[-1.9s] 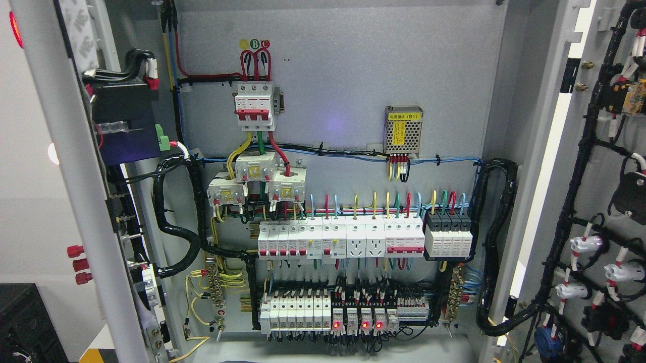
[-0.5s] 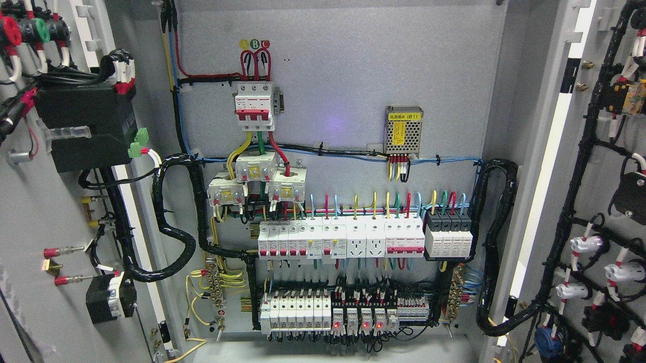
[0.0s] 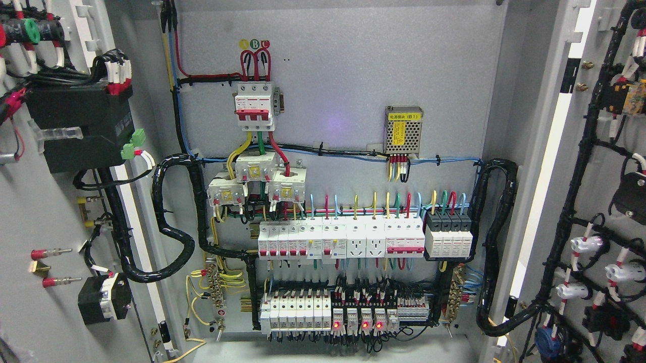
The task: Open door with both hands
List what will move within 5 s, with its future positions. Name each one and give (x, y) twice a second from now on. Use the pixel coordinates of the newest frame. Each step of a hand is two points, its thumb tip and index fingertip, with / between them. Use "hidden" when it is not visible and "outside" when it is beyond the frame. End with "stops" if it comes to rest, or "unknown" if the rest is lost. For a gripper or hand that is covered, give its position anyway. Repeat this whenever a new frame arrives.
right robot hand: outside outside (235, 346)/(222, 316) (287, 345)/(279, 313) (353, 343)/(350, 311) (409, 352)/(411, 320) (455, 361)/(454, 336) (500, 362)/(497, 347) (546, 360)/(544, 345) (583, 356)/(582, 336) (605, 355)/(606, 331)

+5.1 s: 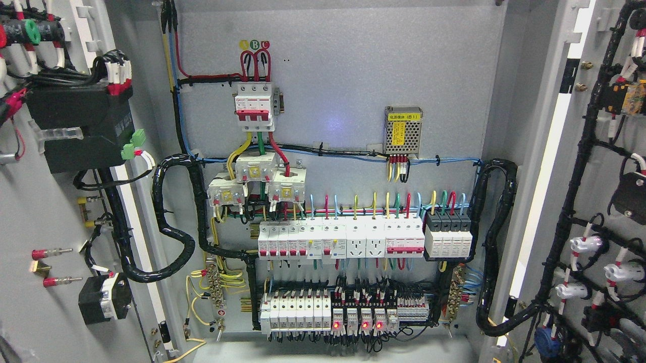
grey cabinet door with black meter and green terminals: (69, 186) (69, 186) (69, 186) (69, 186) (67, 187) (66, 188) (65, 189) (63, 190) (60, 192) stops
left robot hand: outside (272, 362)/(268, 343) (237, 358)/(226, 329) (208, 349)/(196, 326) (184, 347)/(172, 326) (160, 345)/(147, 327) (133, 344)/(122, 327) (102, 344)/(95, 325) (66, 344)/(62, 328) (33, 345)/(29, 331) (12, 344)/(9, 335)
right robot hand: (609, 355)/(611, 331) (625, 351)/(629, 324) (638, 353)/(639, 332) outside outside outside outside outside outside outside outside

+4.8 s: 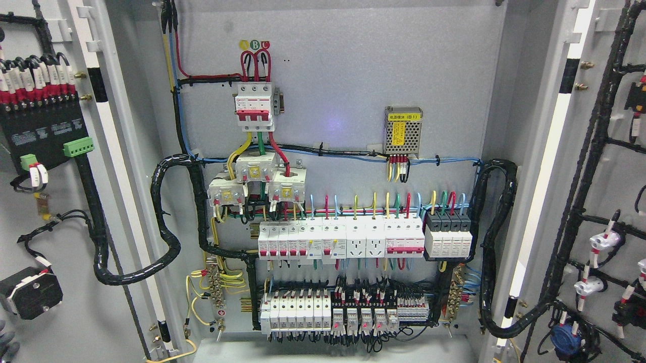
left robot hand: (17, 344)/(13, 334) (4, 345)/(1, 336) outside outside outside outside (29, 359)/(24, 348) (57, 354)/(48, 341) outside outside outside

